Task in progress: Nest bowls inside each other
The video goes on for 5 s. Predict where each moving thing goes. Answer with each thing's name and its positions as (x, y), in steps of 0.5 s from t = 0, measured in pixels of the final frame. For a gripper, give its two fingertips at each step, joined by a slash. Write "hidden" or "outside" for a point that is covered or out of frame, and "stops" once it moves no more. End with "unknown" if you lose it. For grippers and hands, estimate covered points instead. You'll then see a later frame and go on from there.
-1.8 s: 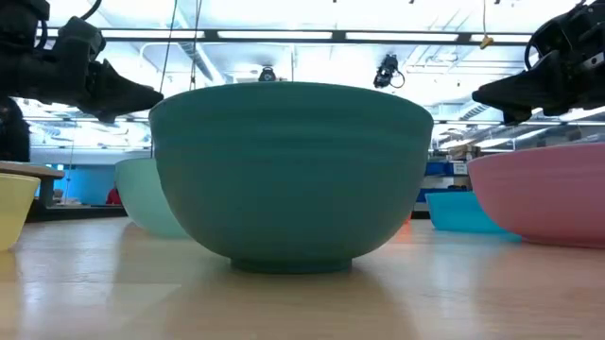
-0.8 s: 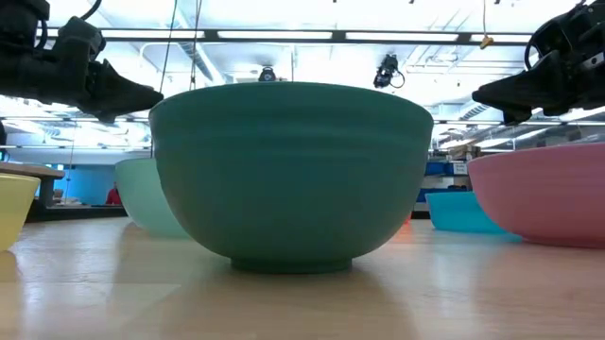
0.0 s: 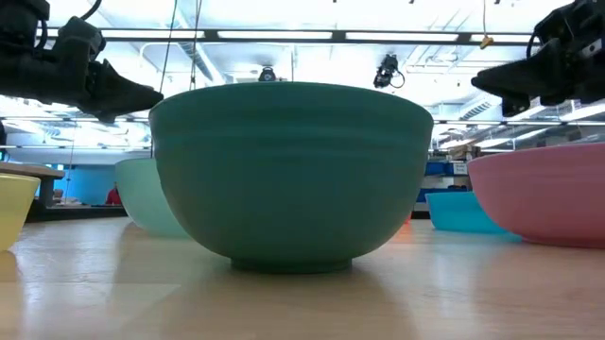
robot's left gripper: (162, 102)/(162, 98) (163, 66)/(162, 56) (155, 36)/(153, 23) (149, 23)/(147, 9) (171, 25)/(175, 22) (170, 2)/outside (166, 15)/(171, 12) (165, 37)/(171, 34) (165, 44)/(171, 42) stops
robot's right gripper: (480, 73)/(475, 77) (486, 18)/(481, 26) (484, 7)/(480, 15) (461, 1)/(460, 6) (317, 54)/(321, 56) (237, 111)/(241, 116) (217, 144)/(230, 155) (212, 146)/(227, 155) (211, 147)/(227, 156) (215, 151)/(230, 159) (211, 167)/(226, 176)

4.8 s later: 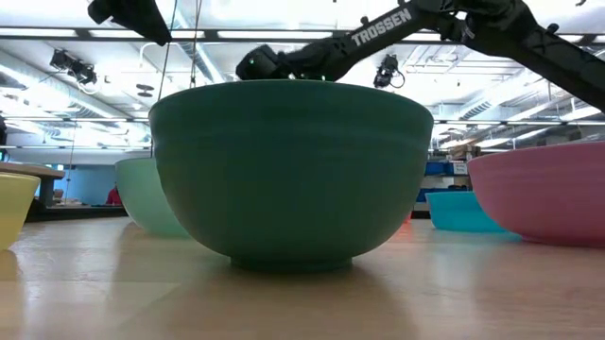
large dark green bowl: (291, 174) (291, 174) (291, 174) (291, 174) (291, 174) (268, 170) stops
beige bowl: hidden hidden hidden hidden (154, 171) (125, 198) (130, 200) stops
translucent purple bowl: hidden hidden hidden hidden (439, 193) (451, 214) (446, 215) stops
robot's left gripper: (165, 44)/(171, 42) (165, 44)/(171, 42) (165, 44)/(171, 42) (166, 44)/(172, 41) (166, 44)/(172, 41) (166, 44)/(172, 41) (165, 44)/(172, 41) (136, 60)/(142, 60) (126, 80)/(133, 81) (129, 111)/(136, 113) (133, 110)/(141, 112)
robot's right gripper: (214, 169)/(229, 177) (214, 168)/(229, 176) (211, 167)/(226, 175) (199, 186)/(215, 196) (193, 204)/(208, 214) (192, 202)/(207, 211) (182, 183)/(196, 195) (172, 152)/(186, 163) (181, 150)/(195, 157) (170, 150)/(183, 161) (175, 152)/(188, 162)

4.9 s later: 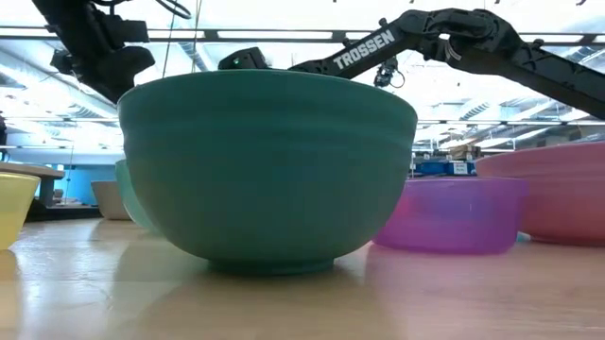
robot's left gripper: (131, 110)/(139, 112) (135, 109)/(142, 111) (136, 109)/(144, 111) (139, 108)/(147, 110) (156, 102)/(163, 103) (156, 102)/(163, 103) (156, 102)/(163, 103) (156, 102)/(163, 103) (156, 102)/(163, 103) (128, 111)/(133, 114) (126, 111)/(132, 115)
robot's right gripper: (174, 152)/(186, 163) (169, 188)/(182, 198) (159, 166)/(170, 179) (168, 163)/(178, 176) (171, 167)/(181, 180) (174, 170)/(184, 182) (177, 172)/(183, 179) (180, 174)/(186, 180) (178, 180)/(179, 181) (170, 164)/(170, 164) (174, 167)/(174, 167)

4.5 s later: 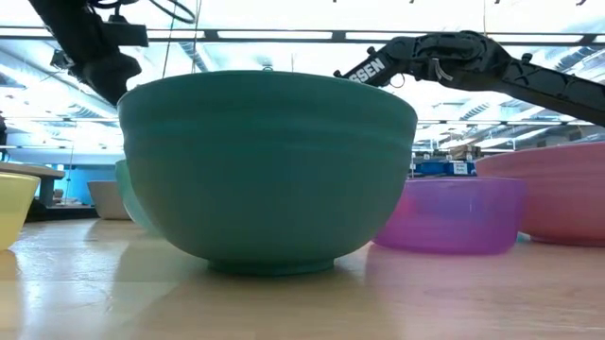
beige bowl: (126, 200) (126, 200) (126, 200) (126, 200) (126, 200) (126, 200) (127, 200) (134, 200) (134, 200) (135, 194) (140, 189)
robot's left gripper: (126, 111)/(131, 115) (127, 111)/(132, 114) (130, 112)/(136, 115) (68, 126)/(76, 130) (57, 134)/(67, 139) (73, 159)/(80, 167) (96, 196)/(101, 204) (108, 197)/(112, 204) (142, 144)/(147, 151) (138, 185)/(142, 192) (180, 199)/(185, 203)
robot's right gripper: (171, 164)/(171, 164) (174, 168)/(174, 168) (179, 196)/(179, 196) (145, 138)/(145, 138) (202, 16)/(202, 16) outside outside outside outside outside outside

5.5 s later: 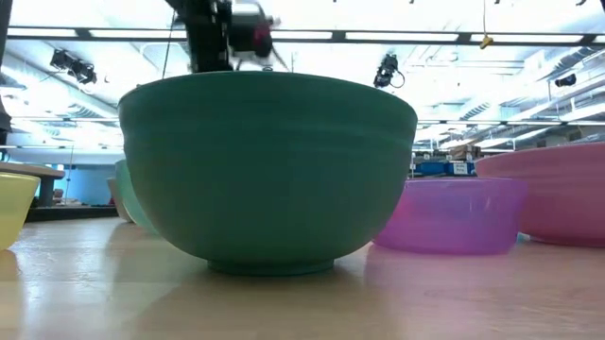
beige bowl: (147, 199) (148, 199) (148, 199) (141, 199) (132, 199) stops
robot's left gripper: (217, 145)/(223, 148) (179, 23)/(185, 19) (149, 20)/(153, 13) (157, 64)/(161, 58) (160, 65)/(164, 60) stops
robot's right gripper: outside (274, 17)/(274, 17) (236, 98)/(244, 106) (208, 157)/(224, 169) (196, 177)/(212, 187) (189, 170)/(205, 183) (186, 163)/(202, 177) (185, 160)/(201, 174) (185, 161)/(201, 175) (173, 150)/(189, 164) (183, 163)/(200, 174)

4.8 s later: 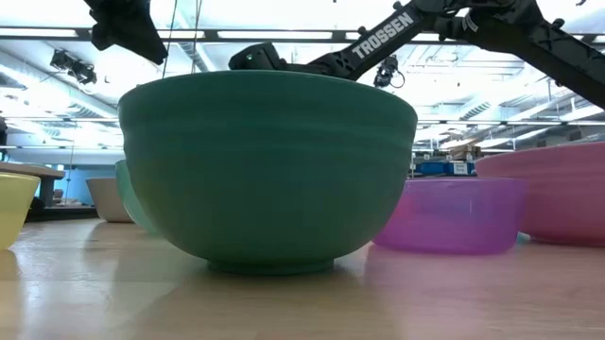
large dark green bowl: (268, 170) (268, 170) (268, 170) (268, 170) (268, 170) (268, 170) (268, 170) (268, 170) (268, 170) (268, 170) (259, 82)
beige bowl: (130, 199) (131, 195) (138, 183) (124, 157) (155, 91) (182, 104) hidden hidden hidden hidden hidden
robot's left gripper: (162, 63)/(167, 58) (163, 63)/(167, 57) (162, 63)/(167, 58) (162, 63)/(167, 58) (162, 60)/(166, 53) (179, 44)/(183, 36) (178, 45)/(181, 37) (165, 47)/(167, 38) (162, 30)/(162, 18) stops
robot's right gripper: (179, 159)/(196, 171) (171, 179)/(188, 193) (172, 191)/(182, 199) (175, 180)/(176, 180) (211, 100)/(211, 100) (257, 104)/(257, 104) (272, 117)/(281, 124) (356, 79)/(359, 89) (322, 106)/(331, 123) (312, 148)/(324, 163) (299, 166)/(300, 167)

